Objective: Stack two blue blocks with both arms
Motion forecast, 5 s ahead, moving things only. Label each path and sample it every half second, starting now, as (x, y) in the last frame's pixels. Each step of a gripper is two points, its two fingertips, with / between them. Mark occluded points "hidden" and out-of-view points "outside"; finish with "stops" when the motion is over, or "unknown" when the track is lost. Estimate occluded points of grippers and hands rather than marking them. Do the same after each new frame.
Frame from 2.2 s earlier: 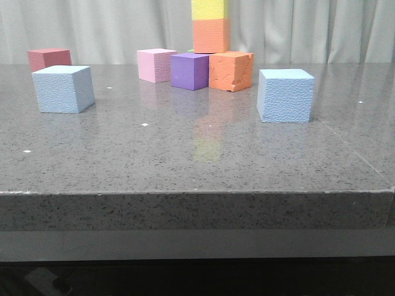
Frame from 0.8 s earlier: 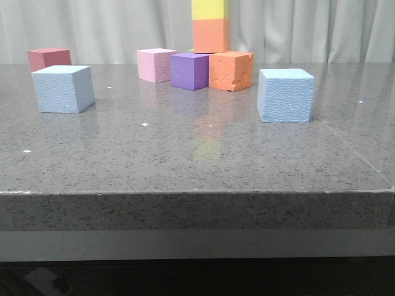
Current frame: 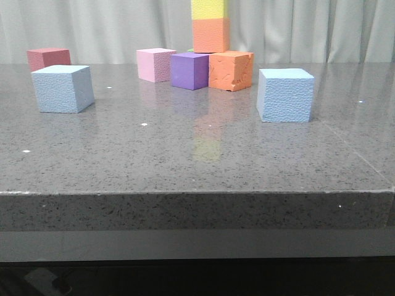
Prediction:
light blue foam block: (286, 95) (286, 95) (286, 95) (286, 95) (286, 95) (286, 95) (286, 95) (286, 95) (285, 94) (254, 94) (224, 94)
robot's right gripper: outside outside outside outside outside (275, 14)/(315, 15) (255, 52)/(298, 51) (258, 82)/(301, 80) (263, 95)/(298, 96) (199, 72)/(235, 74) (174, 90)/(212, 92)

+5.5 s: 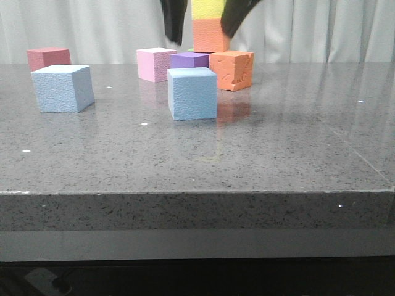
light blue foam block: (63, 89) (63, 89) (63, 89) (63, 89) (63, 89) (63, 89) (63, 89) (63, 89) (65, 88) (93, 71) (140, 42)
robot's left gripper: outside outside outside outside outside outside outside/(49, 5) (23, 55)/(69, 58) (38, 70)/(73, 71) (62, 39)/(87, 42) outside
robot's right gripper: (178, 38)/(221, 37) outside outside outside stops

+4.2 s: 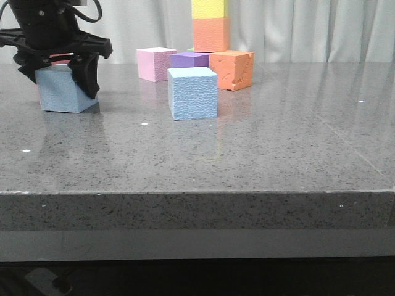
light blue foam block: (66, 88) (113, 59) (159, 30) (195, 14) (188, 46) (187, 47) (188, 49) stops
robot's left gripper: (42, 68)/(73, 70) (94, 2)/(113, 3) outside outside (179, 15)/(186, 25) (179, 15)/(186, 24) (179, 13)/(186, 25) outside/(185, 8) outside outside outside

